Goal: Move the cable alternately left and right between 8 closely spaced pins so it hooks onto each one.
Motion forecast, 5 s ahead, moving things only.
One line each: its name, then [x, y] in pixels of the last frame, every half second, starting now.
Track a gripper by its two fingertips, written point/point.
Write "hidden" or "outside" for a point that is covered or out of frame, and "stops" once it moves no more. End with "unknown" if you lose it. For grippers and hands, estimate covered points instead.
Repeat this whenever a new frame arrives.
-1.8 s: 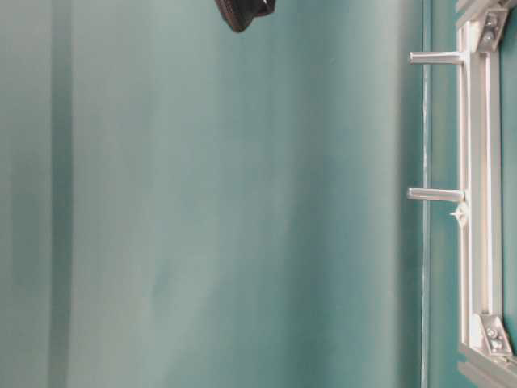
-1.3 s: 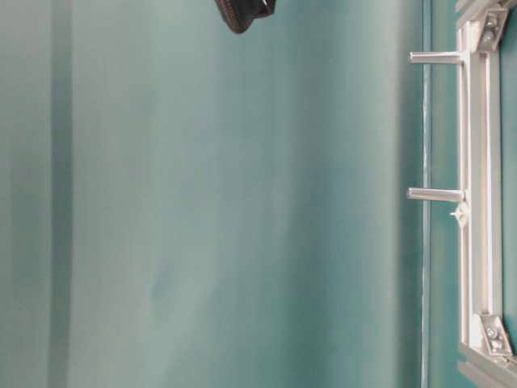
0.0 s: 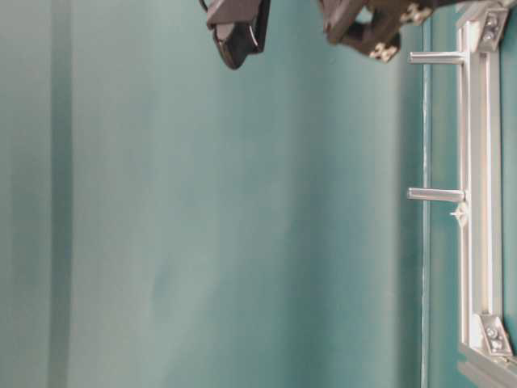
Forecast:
robot's right gripper: outside [511, 52]/[514, 26] [515, 138]/outside outside outside outside outside outside outside outside outside

